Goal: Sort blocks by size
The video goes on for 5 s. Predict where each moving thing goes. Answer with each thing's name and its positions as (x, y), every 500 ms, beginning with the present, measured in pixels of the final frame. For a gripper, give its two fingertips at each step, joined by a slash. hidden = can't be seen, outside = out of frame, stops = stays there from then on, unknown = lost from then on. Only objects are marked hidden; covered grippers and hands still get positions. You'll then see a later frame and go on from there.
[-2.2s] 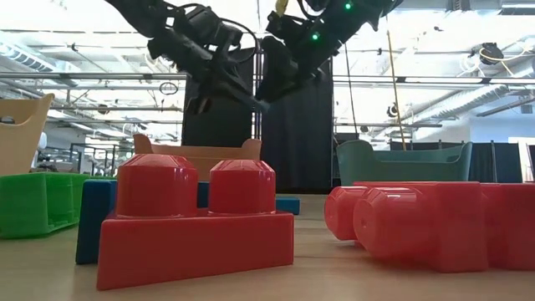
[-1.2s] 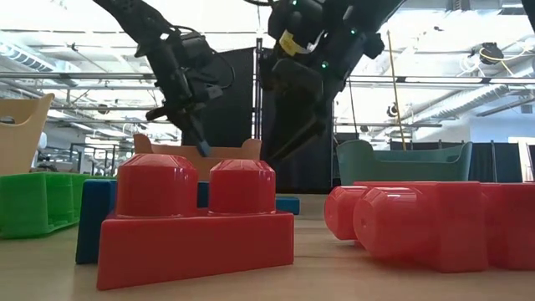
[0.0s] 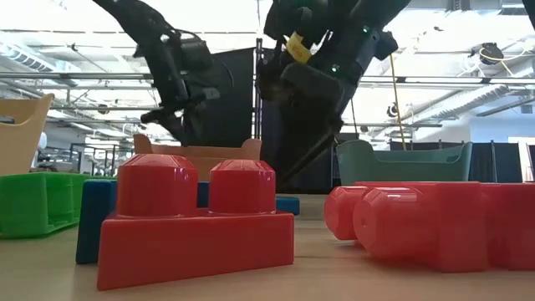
robot's left gripper: (186, 147)/(198, 143) (189, 117)/(201, 110) (188, 115)/(200, 108) (190, 114)/(201, 107) (190, 114)/(201, 108) (189, 115)/(201, 108) (190, 114)/(201, 108) (189, 114)/(201, 108) (189, 114)/(201, 108) (189, 114)/(202, 108) (199, 109)/(210, 99)
robot's right gripper: (271, 176)/(277, 181) (273, 195)/(280, 193) (274, 194)/(282, 192) (280, 198)/(285, 199) (257, 176)/(264, 178) (245, 167)/(245, 165) (267, 192)/(268, 189) (278, 163)/(267, 159) (287, 201)/(267, 192) (292, 208)/(281, 204) (259, 177)/(256, 176)

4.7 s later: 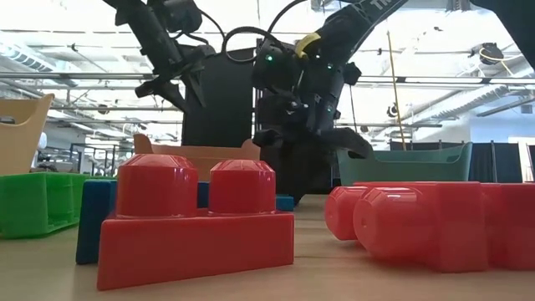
thin green block: hidden hidden hidden (225, 109) (227, 95) (223, 89) (222, 88) (220, 91) (214, 115) (207, 149) hidden
robot's left gripper: (190, 114)/(202, 107) (202, 105)/(213, 94) (204, 102)/(214, 89) (204, 101)/(215, 88) (207, 100)/(218, 88) (212, 97)/(223, 83) (218, 90)/(223, 83) (216, 93)/(219, 90) (205, 116)/(207, 114) (202, 150)/(205, 149) (196, 169)/(200, 168)
robot's right gripper: (291, 207)/(284, 204) (243, 154)/(242, 155) (231, 118)/(233, 118) (232, 114)/(234, 115) (232, 98)/(235, 98) (227, 91)/(229, 92) (228, 92)/(231, 92) (234, 95)/(242, 95) (254, 100)/(264, 101) (263, 104)/(272, 106) (288, 143)/(296, 142)

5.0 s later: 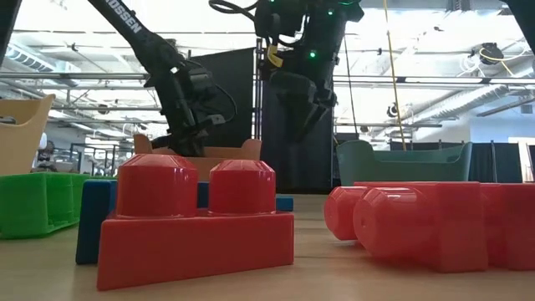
blue flat block: (264, 204) (264, 204) (264, 204) (264, 204) (264, 204) (261, 192) (256, 176) (252, 160) (258, 109) (257, 90) (255, 82)
robot's left gripper: (196, 169)/(200, 168) (193, 170)/(203, 166) (198, 153)/(208, 148) (194, 124)/(204, 118) (202, 97)/(209, 88) (206, 92)/(213, 82) (206, 88)/(212, 77) (206, 69)/(208, 58) (219, 55)/(223, 40) (233, 80)/(241, 65) (238, 87)/(247, 73)
robot's right gripper: (288, 143)/(296, 142) (294, 154)/(303, 152) (297, 153)/(307, 152) (324, 138)/(333, 141) (291, 136)/(294, 145) (278, 179)/(279, 181) (276, 208)/(277, 206) (269, 184)/(271, 184) (271, 106)/(274, 104) (267, 99)/(270, 96) (268, 84)/(272, 81)

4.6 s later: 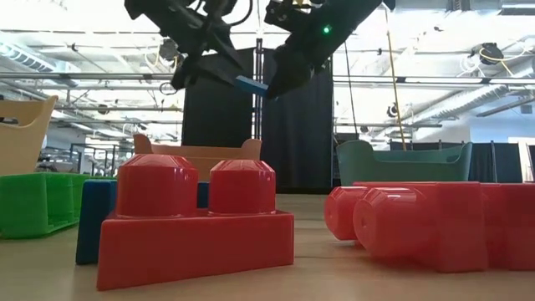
blue flat block: (256, 88) (255, 81) (255, 74) (250, 75) (240, 89) (223, 122) hidden hidden hidden hidden hidden
robot's left gripper: (234, 84)/(243, 69) (241, 84)/(250, 70) (247, 76)/(255, 61) (250, 69)/(253, 65) (244, 81)/(246, 78) (215, 116)/(217, 114) (204, 164)/(206, 163) (202, 166)/(205, 166) (201, 167)/(213, 162) (200, 135)/(212, 127) (201, 113)/(211, 101)
robot's right gripper: (267, 96)/(271, 94) (267, 82)/(271, 79) (266, 81)/(270, 79) (265, 76)/(269, 73) (269, 77)/(276, 75) (303, 102)/(309, 102) (327, 121)/(337, 128) (351, 130)/(370, 141) (370, 151)/(391, 165) (370, 212)/(398, 220) (376, 217)/(388, 220)

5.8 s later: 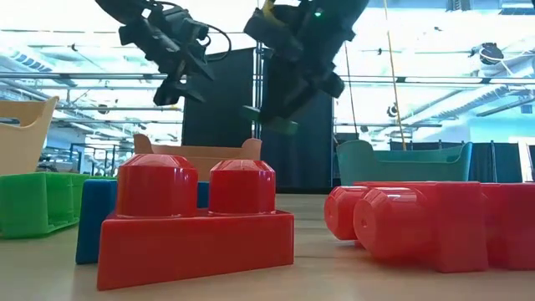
dark green flat block: (269, 120) (254, 107) (242, 92) (234, 79) (233, 83) (224, 108) (210, 129) hidden hidden hidden hidden
robot's left gripper: (204, 101)/(213, 81) (211, 94)/(220, 72) (216, 92)/(225, 70) (226, 85)/(234, 64) (227, 83)/(231, 74) (218, 103)/(220, 100) (197, 148)/(200, 147) (191, 157)/(201, 153) (196, 94)/(207, 84) (185, 39)/(192, 22) (177, 37)/(184, 19)
robot's right gripper: (264, 122)/(271, 124) (248, 108)/(253, 108) (239, 95)/(244, 95) (230, 82)/(235, 82) (233, 80)/(238, 79) (235, 87)/(248, 88) (229, 91)/(241, 96) (220, 109)/(229, 114) (221, 85)/(212, 100) (149, 57)/(150, 90) (114, 104)/(130, 132)

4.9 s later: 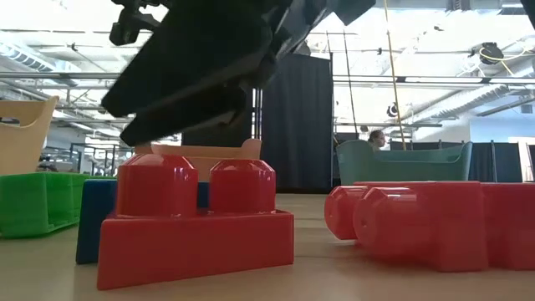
thick dark blue block: (150, 219) (166, 219) (175, 210) (195, 177) (235, 144) (276, 144) (297, 124) (336, 109) (360, 132) hidden hidden
red two-stud block: (196, 222) (223, 223) (253, 229) (273, 234) stops
robot's left gripper: (177, 37)/(184, 19) (176, 34)/(184, 15) (176, 33)/(184, 15) (176, 33)/(183, 15) (175, 34)/(182, 16) (166, 44)/(174, 28) (157, 55)/(166, 42) (157, 58)/(167, 46) (154, 64)/(164, 54) (144, 75)/(156, 66) (138, 93)/(150, 88)
robot's right gripper: (108, 94)/(124, 126) (166, 161)/(166, 174) (189, 208)/(190, 210) (186, 190)/(192, 193) (240, 144)/(243, 146) (276, 147)/(277, 146) (297, 123)/(298, 123) (333, 110)/(334, 110) (361, 133)/(362, 133) (369, 157)/(372, 156) (374, 162)/(380, 161)

